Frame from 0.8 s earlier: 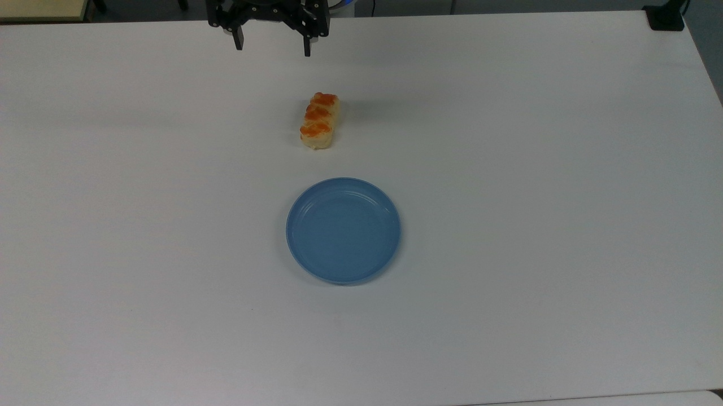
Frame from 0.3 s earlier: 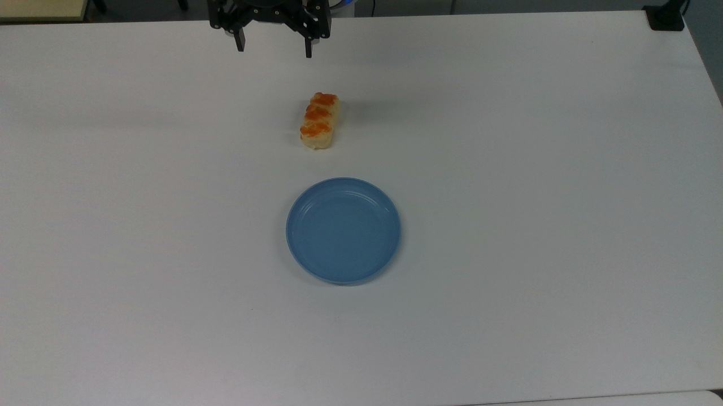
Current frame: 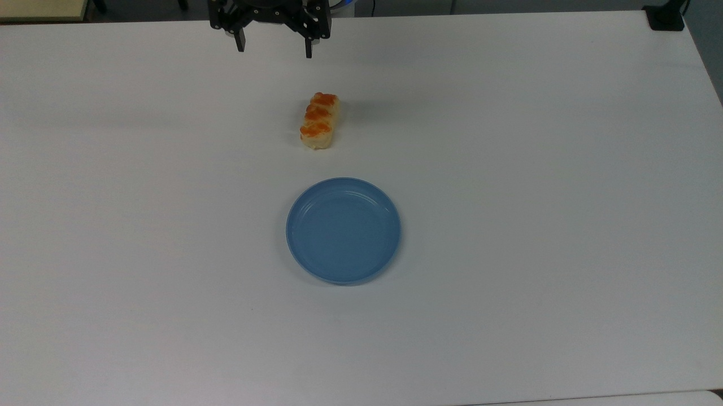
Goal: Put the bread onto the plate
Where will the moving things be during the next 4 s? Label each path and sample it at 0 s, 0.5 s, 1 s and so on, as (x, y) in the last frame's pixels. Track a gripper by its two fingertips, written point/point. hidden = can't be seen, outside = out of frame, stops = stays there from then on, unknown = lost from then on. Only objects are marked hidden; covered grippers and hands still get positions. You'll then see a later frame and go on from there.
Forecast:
golden bread roll: (320, 121) (320, 121) (320, 121) (323, 119) (325, 109) (324, 156) (332, 217) (339, 233) (339, 233)
gripper: (246, 47)/(306, 52) (267, 55)/(323, 58) (291, 94)/(339, 94) (303, 119)/(343, 123) (318, 100)/(337, 99) (312, 156)/(334, 155) (317, 224)/(344, 225) (316, 223)/(367, 224) (267, 97)/(327, 102)

